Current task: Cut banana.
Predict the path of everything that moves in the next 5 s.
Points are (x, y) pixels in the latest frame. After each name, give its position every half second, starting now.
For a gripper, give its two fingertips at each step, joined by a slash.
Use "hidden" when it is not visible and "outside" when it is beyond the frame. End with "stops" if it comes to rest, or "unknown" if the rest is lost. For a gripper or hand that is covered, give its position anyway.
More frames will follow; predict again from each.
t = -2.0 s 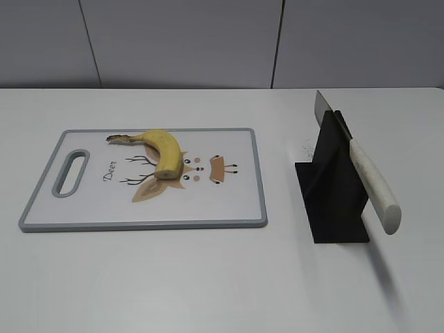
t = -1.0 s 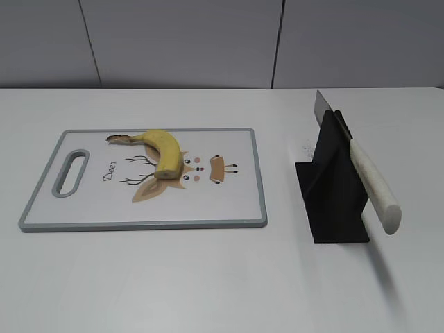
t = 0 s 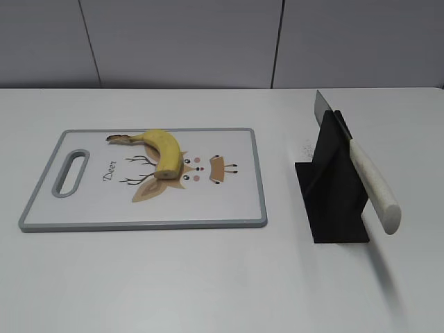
white-handled knife: (355, 157) (355, 157) (355, 157) (355, 157) (355, 157) (355, 157) (355, 157) (357, 153) (361, 143) (366, 134) (375, 114)
robot's right gripper: outside outside outside (391, 171)/(440, 162) (368, 199)/(413, 191) (354, 205)/(394, 199) (354, 213)/(391, 207) (361, 225)/(383, 222) (363, 223)/(380, 221) (371, 195)/(388, 194) (389, 166)/(405, 164)

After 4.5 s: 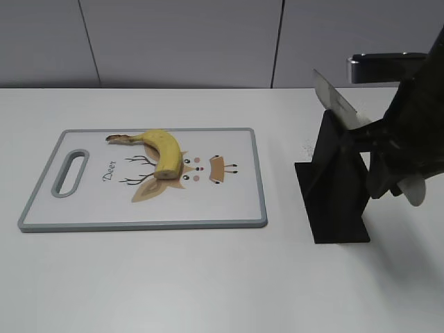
white-handled knife: (366, 133) (375, 113) (384, 94) (396, 35) (395, 0) (374, 0) (331, 0) (259, 11) (200, 54) (184, 77) (177, 80)
robot's left gripper: outside outside outside outside outside outside outside outside outside/(8, 39) (85, 58)/(79, 98) (95, 70)/(93, 89)
robot's right gripper: (372, 193)/(388, 192) (390, 164)/(406, 163) (408, 141)/(425, 139) (431, 99)/outside (439, 42)/outside (440, 44)/outside (385, 44)/(395, 34) (324, 38)/(328, 28) (268, 72)/(268, 62) (248, 97)/(247, 88) (239, 96)/(239, 88)

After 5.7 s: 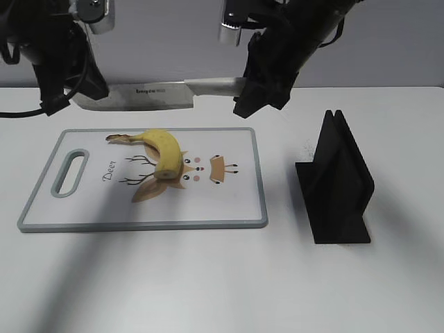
white-handled knife: (178, 93) (189, 113) (198, 133) (199, 141) (200, 148) (200, 156) (200, 159) (200, 150) (199, 134) (198, 113) (197, 89)
robot's left gripper: (104, 91)/(104, 92) (122, 112)/(122, 114) (132, 134)/(132, 135) (136, 145)/(136, 147) (138, 147)/(138, 148) (141, 158)/(141, 159) (142, 158)/(142, 159) (141, 156)/(141, 157) (135, 135)/(135, 137) (126, 111)/(126, 112) (116, 91)/(115, 92)
robot's right gripper: (241, 112)/(242, 105) (249, 132)/(251, 125) (255, 147)/(256, 140) (256, 159)/(257, 152) (256, 166)/(257, 158) (256, 175)/(257, 167) (255, 183)/(257, 175) (256, 176)/(257, 168) (258, 154)/(260, 145) (263, 128)/(264, 120) (268, 108)/(268, 99)

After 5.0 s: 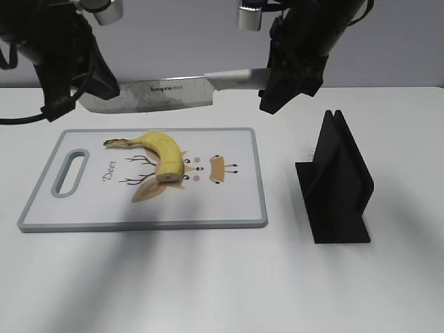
white-handled knife: (197, 89) (205, 86) (220, 49) (260, 2) (333, 8) (391, 27) (388, 78) (386, 90) (384, 105) (379, 120) (372, 135)
robot's left gripper: (116, 91)/(115, 92) (117, 59)/(118, 98) outside/(83, 5) outside outside stops
robot's right gripper: (268, 108)/(268, 99) (272, 105)/(271, 97) (282, 70)/(282, 61) (309, 20)/(318, 14) (393, 24)/(409, 23) (419, 76)/(436, 76) (412, 128)/(429, 128) (408, 134)/(425, 134) (403, 138)/(420, 139) (389, 156)/(405, 156) (375, 176)/(391, 177)

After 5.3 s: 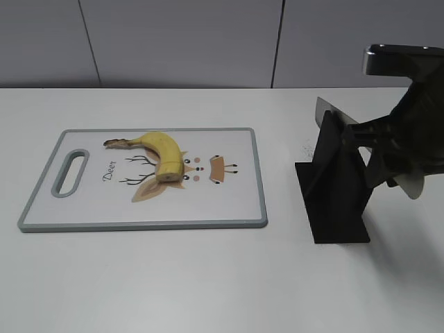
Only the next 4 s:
white-handled knife: (368, 145) (364, 158) (361, 171) stops
robot's right gripper: (370, 182)/(386, 183) (347, 190)/(388, 193) (364, 142)/(421, 137) outside outside outside stops

